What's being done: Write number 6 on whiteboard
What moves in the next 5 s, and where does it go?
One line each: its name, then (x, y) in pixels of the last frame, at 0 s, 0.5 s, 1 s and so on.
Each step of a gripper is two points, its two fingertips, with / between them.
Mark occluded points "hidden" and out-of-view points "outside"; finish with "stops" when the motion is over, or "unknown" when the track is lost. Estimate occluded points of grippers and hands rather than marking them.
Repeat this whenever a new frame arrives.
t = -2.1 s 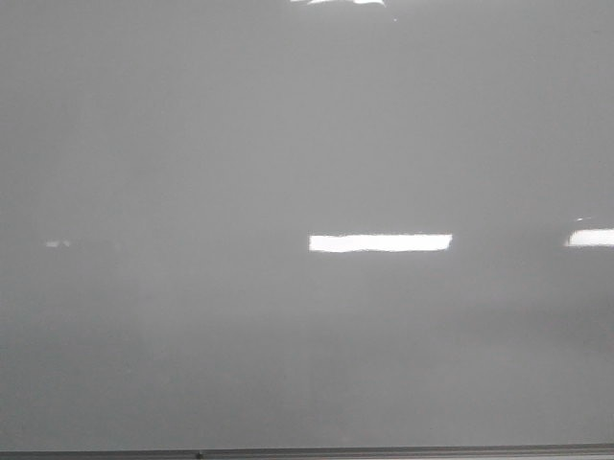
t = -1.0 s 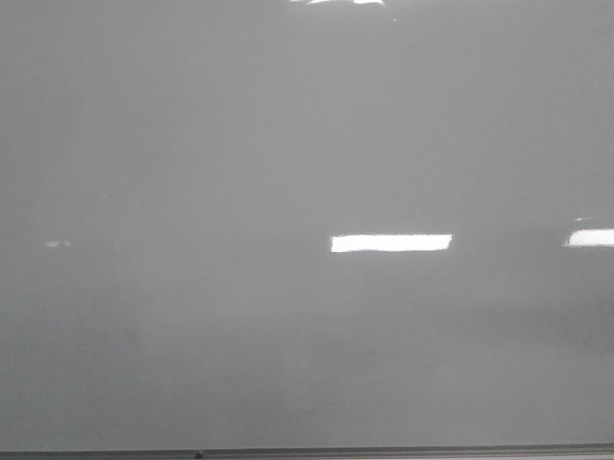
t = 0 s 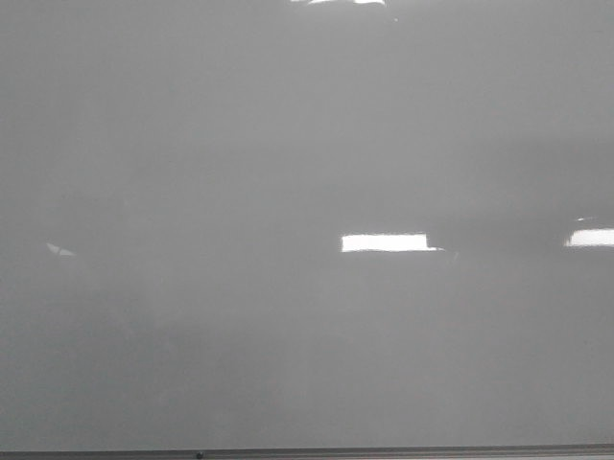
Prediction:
white marker with black tip: hidden hidden hidden hidden hidden hidden hidden (246, 192) (255, 189) (299, 181) (426, 145)
left gripper: outside outside outside outside outside outside outside (217, 243)/(211, 195) (231, 241)/(223, 193) (240, 244)/(231, 180) (182, 212)/(179, 144)
right gripper: outside outside outside outside outside outside outside (315, 207)/(305, 167) (303, 197)/(301, 178) (353, 175)/(357, 151) (481, 142)/(485, 118)

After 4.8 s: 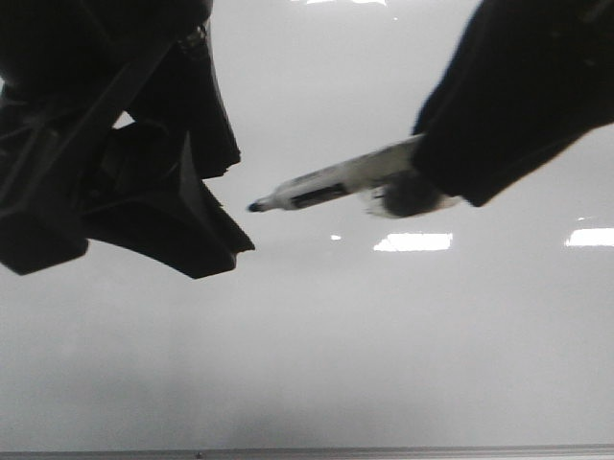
white marker with black tip: (365, 172) (529, 101) (449, 73) (379, 65) (346, 87) (336, 111) (326, 135) (309, 152) (257, 157) (163, 153) (171, 143)
left gripper: (245, 251)/(233, 160) (76, 146)/(89, 118) outside outside outside outside outside outside outside (125, 232)/(145, 133) (149, 185)/(146, 131)
right gripper: (422, 165)/(422, 138) (579, 104)/(591, 84) (486, 79)/(487, 66) (406, 78)/(399, 69) (371, 106)/(363, 96) (363, 130)/(355, 120) (354, 154)/(347, 144) (347, 165)/(345, 148) (311, 167)/(314, 138) (233, 164)/(238, 127) (236, 157)/(242, 117)

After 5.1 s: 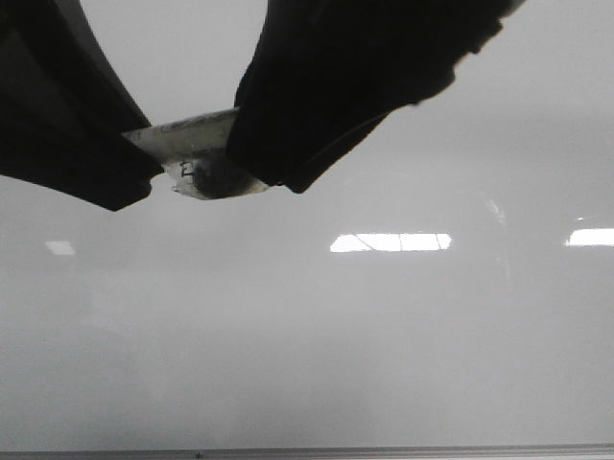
white marker with black tip: (173, 141) (163, 130) hidden hidden hidden hidden hidden hidden hidden hidden hidden
left gripper: (153, 176)/(146, 130) (150, 163)/(131, 123) outside outside outside outside outside outside outside outside outside
right gripper: (237, 155)/(243, 115) (276, 142)/(240, 96) outside outside outside outside outside outside outside outside outside

